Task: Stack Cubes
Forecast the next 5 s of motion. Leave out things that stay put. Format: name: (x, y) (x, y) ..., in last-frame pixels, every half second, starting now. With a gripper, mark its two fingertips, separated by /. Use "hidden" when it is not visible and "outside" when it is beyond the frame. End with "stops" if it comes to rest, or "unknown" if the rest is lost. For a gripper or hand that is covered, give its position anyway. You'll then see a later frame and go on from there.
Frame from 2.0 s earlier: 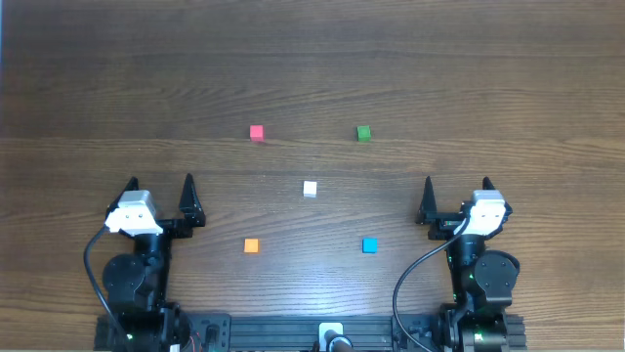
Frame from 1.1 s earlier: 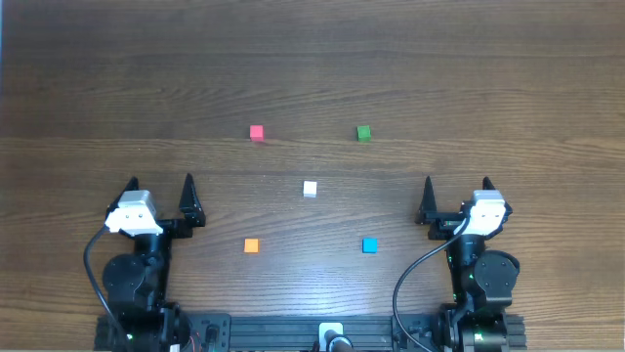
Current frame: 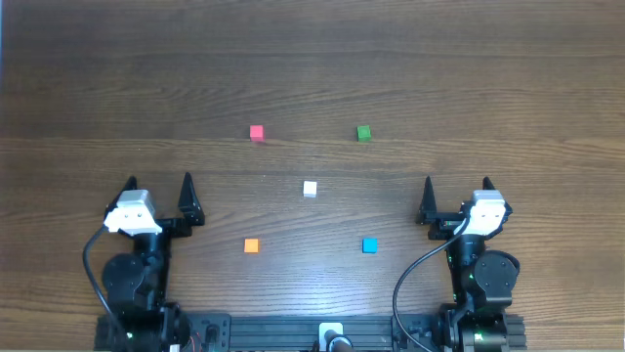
robot's left gripper: (136, 179)/(187, 175) (173, 93)/(225, 94) (227, 94)/(270, 95) (244, 122)/(285, 123) (243, 132)/(281, 131) (246, 135)/(281, 134) (251, 136)/(272, 135) (251, 139)/(267, 138) (254, 137)/(263, 136) (290, 131)/(301, 130) (312, 179)/(323, 178)

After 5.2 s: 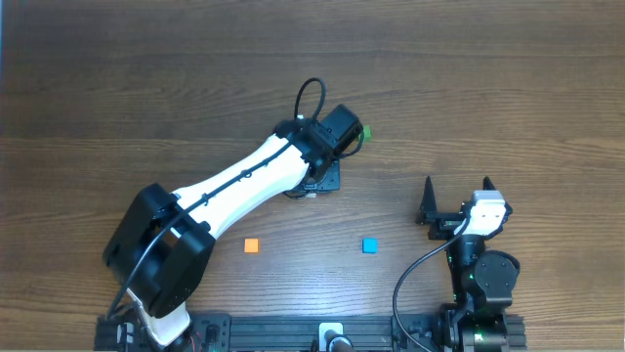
robot's left gripper: (309, 183)/(319, 182) (304, 184)/(314, 183) (305, 184)/(315, 184) (305, 186)/(315, 185) (306, 186)/(316, 185) (306, 186)/(316, 186) (295, 188)/(327, 186) (286, 165)/(328, 159) (235, 197)/(279, 193) (238, 236)/(277, 232) (235, 248)/(273, 244)

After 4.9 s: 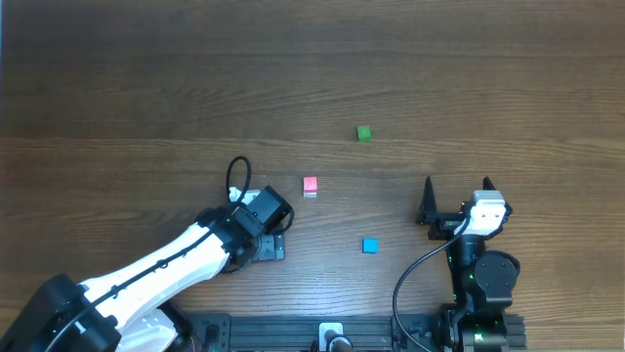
robot's left gripper: (235, 247)/(274, 243) (235, 249)/(271, 245) (243, 248)/(265, 246) (250, 248)/(259, 247) (258, 216)/(268, 215) (297, 171)/(307, 169) (309, 181)/(319, 181) stops

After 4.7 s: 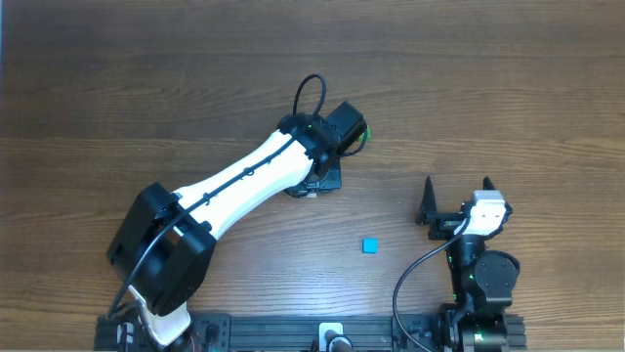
robot's left gripper: (307, 184)/(318, 184) (307, 186)/(317, 185) (307, 186)/(317, 185) (305, 185)/(318, 184) (290, 183)/(335, 179) (271, 74)/(326, 65) (105, 27)/(169, 11) (114, 148)/(168, 143) (133, 168)/(188, 170) stops
robot's right gripper: (430, 179)/(482, 179) (430, 179)/(482, 179) (430, 179)/(482, 179) (430, 179)/(482, 179) (430, 179)/(482, 179) (430, 179)/(482, 179) (430, 179)/(482, 179) (430, 179)/(482, 179) (430, 179)/(482, 179) (424, 176)/(474, 174) (401, 105)/(451, 103)

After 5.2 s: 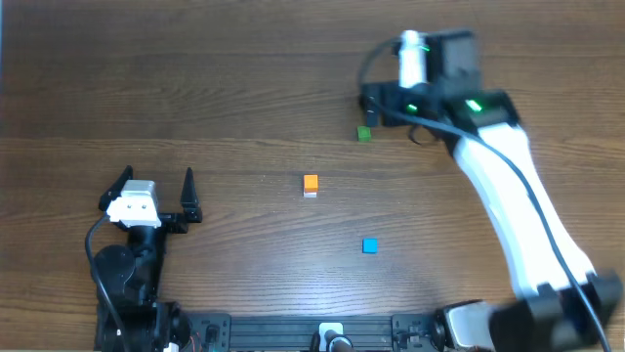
green cube: (363, 133) (363, 133) (363, 133) (363, 133) (364, 133) (321, 153) (297, 172) (302, 177) (307, 178) stops
robot's right gripper: (360, 101)/(407, 94) (345, 127)/(387, 123) (344, 136)/(380, 133) (356, 133)/(369, 133) (362, 133)/(365, 133) (329, 139)/(334, 138) (296, 169)/(301, 168) (307, 178)/(313, 177) stops

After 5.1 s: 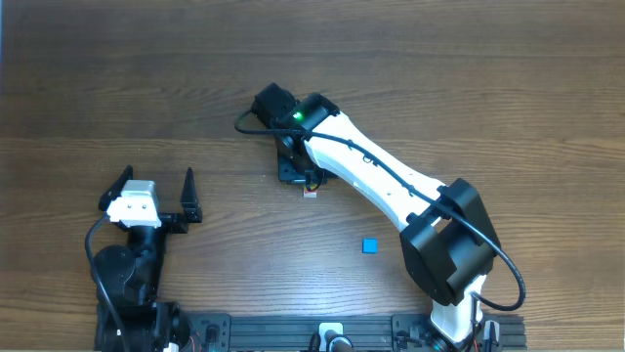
robot's right gripper: (305, 176)/(312, 176) (305, 174)/(312, 173) (301, 178)/(321, 177) (287, 178)/(333, 176) (336, 209)/(387, 206) (348, 245)/(394, 245) (347, 242)/(385, 243) (357, 242)/(374, 243) (362, 243)/(369, 243) (356, 221)/(362, 221) (319, 163)/(326, 163)

